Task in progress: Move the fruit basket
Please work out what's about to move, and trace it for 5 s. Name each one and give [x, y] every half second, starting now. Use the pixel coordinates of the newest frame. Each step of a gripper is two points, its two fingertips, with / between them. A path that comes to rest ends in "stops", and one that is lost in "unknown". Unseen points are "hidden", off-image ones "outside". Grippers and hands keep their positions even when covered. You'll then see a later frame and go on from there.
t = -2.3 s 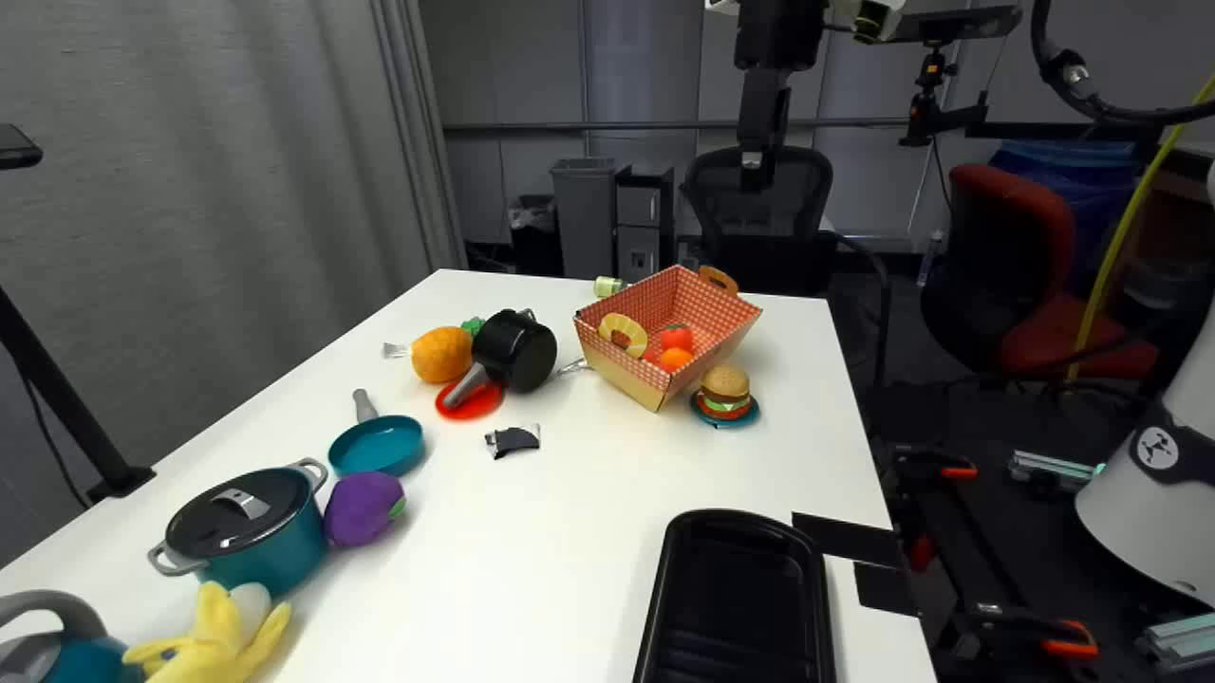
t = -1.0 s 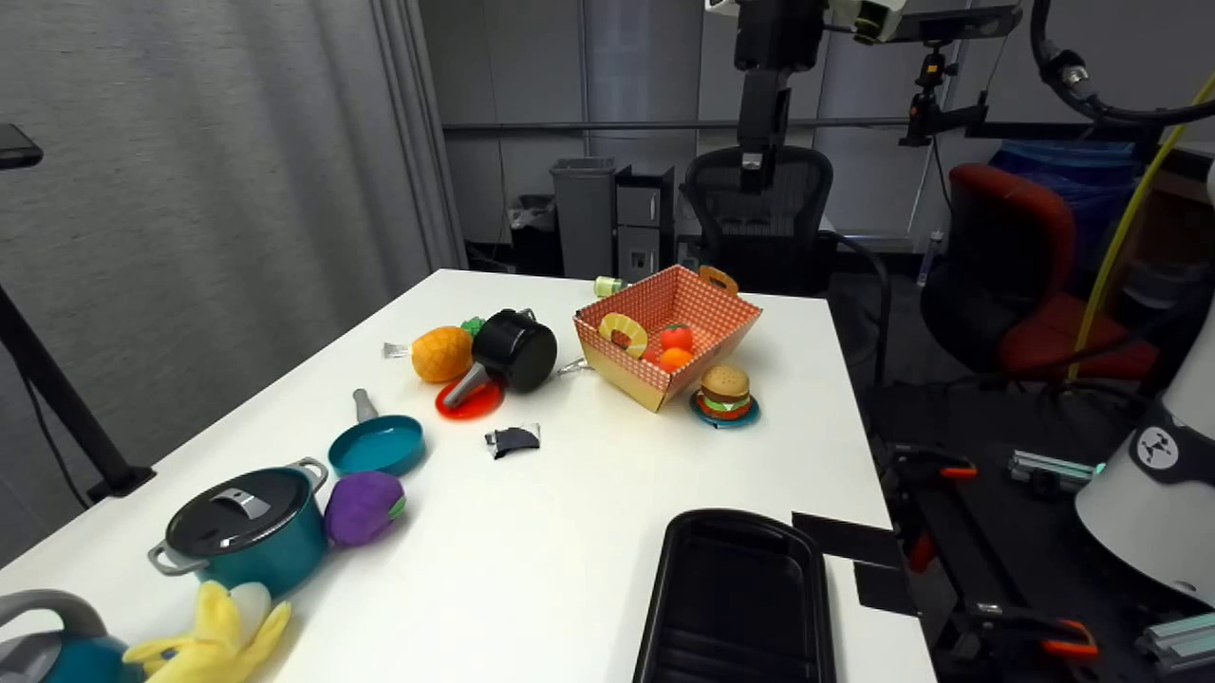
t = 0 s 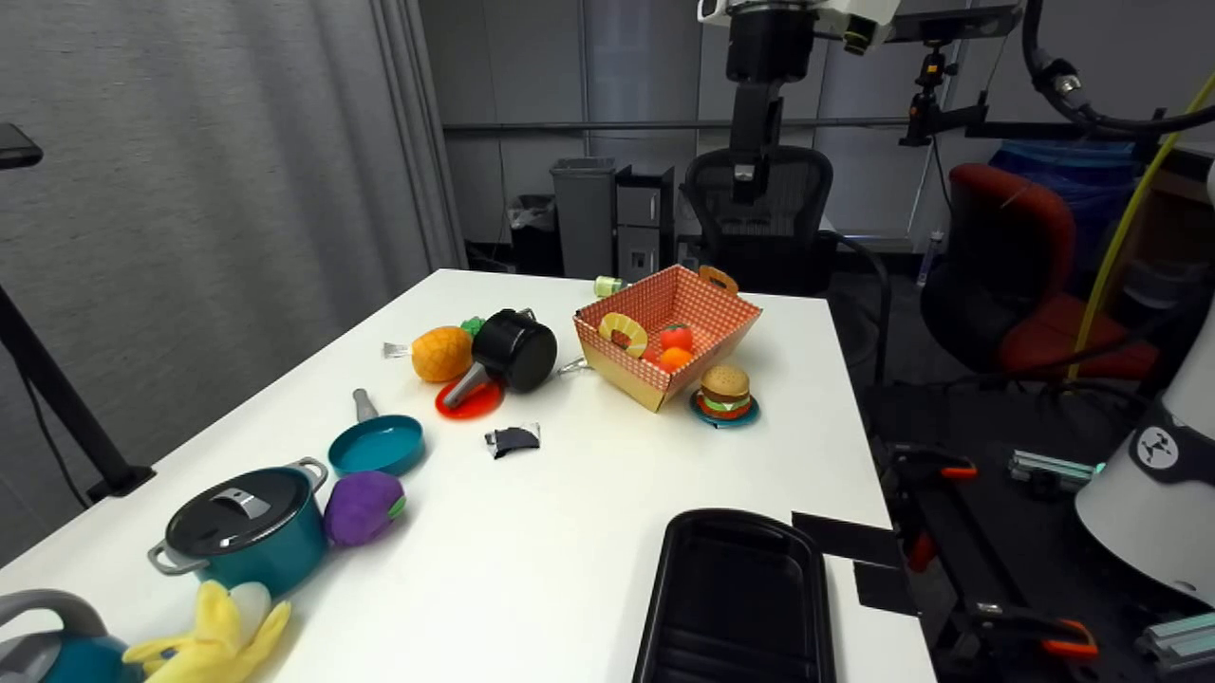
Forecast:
red toy tomato: [674, 340] [674, 340] [674, 340] [674, 340] [674, 340] [676, 340] [679, 342] [682, 343] [694, 345] [702, 345] [709, 347]
gripper: [756, 197]/[743, 206] [729, 222]/[712, 238] [695, 242]/[677, 265] [680, 270]/[667, 300] [675, 298]/[664, 330] [671, 286]/[661, 315] [672, 285]/[662, 313] [678, 301]/[669, 329] [683, 306]/[671, 336] [688, 315]/[672, 347] [715, 312]/[695, 348]

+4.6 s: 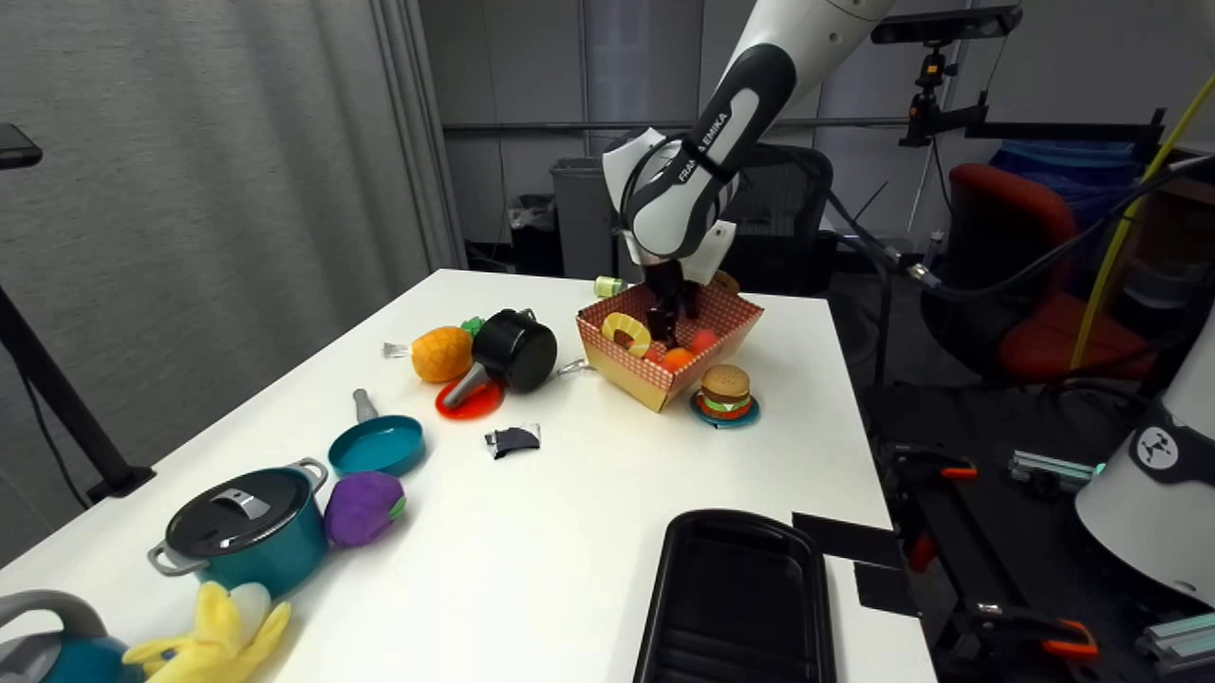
gripper: [693, 317]/[676, 349] [721, 310]/[702, 348] [736, 312]/[715, 353] [740, 309]/[715, 347] [739, 296]/[711, 326] [721, 297]/[694, 327] [703, 293]/[676, 323] [714, 271]/[685, 298] [719, 265]/[689, 291] [716, 272]/[694, 291] [706, 285]/[702, 288]

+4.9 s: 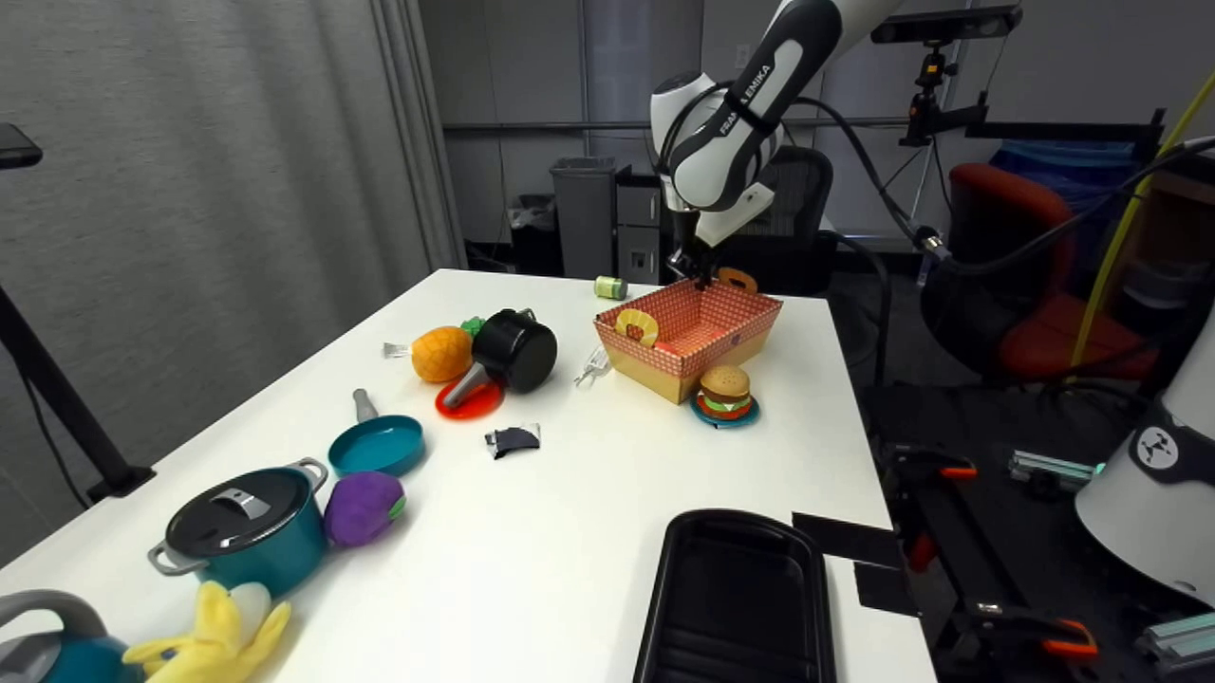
red checkered basket: [687, 338] [687, 338] [687, 338] [687, 338] [687, 338] [687, 338] [688, 338] [685, 340] [667, 350] [650, 360] [637, 371]
yellow pineapple ring: [636, 330] [636, 330] [636, 330] [636, 330] [636, 330] [636, 330] [636, 330] [632, 333] [614, 345] [599, 358] [592, 373]
red toy tomato: [721, 351] [721, 351] [721, 351] [721, 351] [721, 351] [721, 351] [721, 351] [718, 353] [701, 361] [686, 367] [678, 370]
small toy orange: [693, 366] [693, 366] [693, 366] [693, 366] [693, 366] [693, 366] [693, 366] [690, 368] [675, 376] [662, 384] [656, 391]
red toy strawberry with green top: [663, 357] [663, 357] [663, 357] [663, 357] [663, 357] [663, 357] [663, 357] [659, 358] [644, 368] [631, 377] [623, 390]
gripper: [707, 283]/[701, 288] [709, 278]/[699, 285] [713, 262]/[685, 283] [722, 259]/[689, 282] [729, 257]/[696, 280] [735, 274]/[703, 298] [737, 281]/[707, 307] [718, 297]/[692, 326] [701, 304]/[681, 336] [679, 314]/[669, 349] [665, 319]/[662, 355]

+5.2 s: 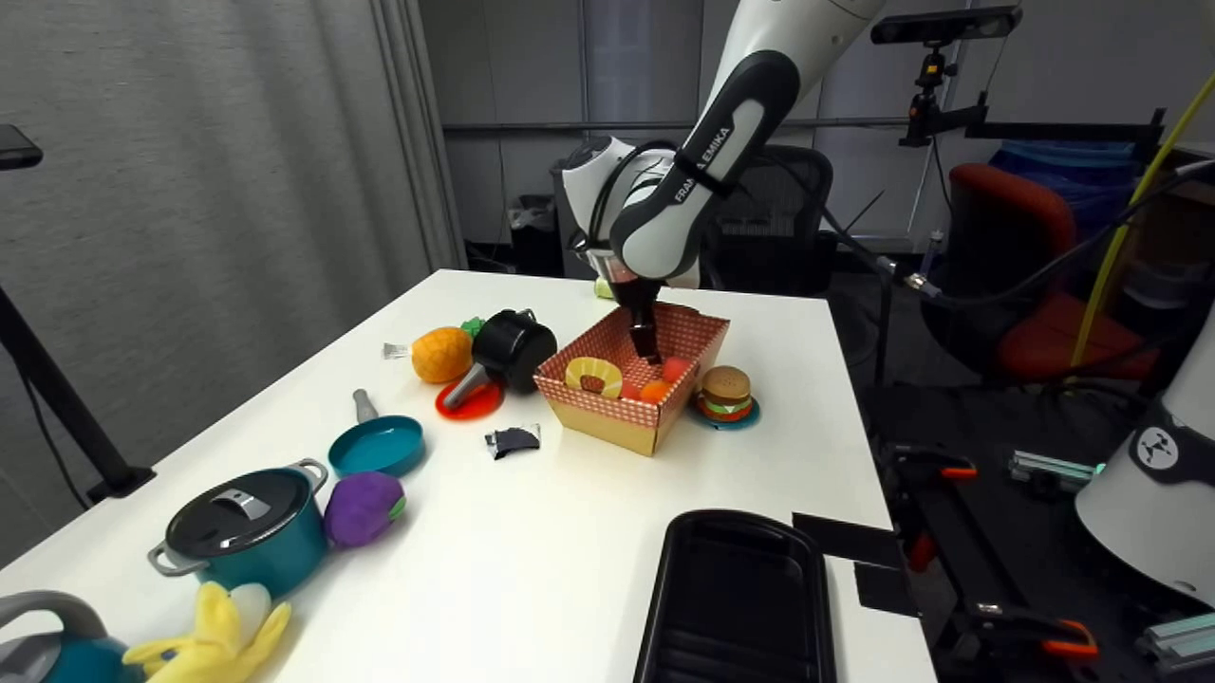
red checkered basket: [632, 376] [625, 394] [634, 412] [652, 426] [669, 430] stops
yellow pineapple ring: [592, 379] [605, 406] [630, 431] [664, 449] [700, 460] [705, 466] [703, 464] [698, 456] stops
red toy tomato: [676, 372] [672, 384] [672, 395] [675, 406] [678, 408] [675, 404] [679, 409] [677, 414] stops
small toy orange: [655, 395] [661, 411] [670, 427] [681, 439] [688, 439] stops
red toy strawberry with green top: [621, 397] [618, 415] [634, 436] [651, 456] [664, 468] [663, 472] [666, 472] [659, 470] stops
gripper: [657, 323]/[656, 360] [635, 336]/[643, 374] [621, 349]/[637, 389] [616, 362]/[638, 403] [599, 357]/[621, 403] [598, 342]/[617, 390] [607, 332]/[622, 382] [596, 297]/[603, 348] [595, 268]/[598, 319] [624, 249]/[628, 304] [671, 257]/[676, 317]

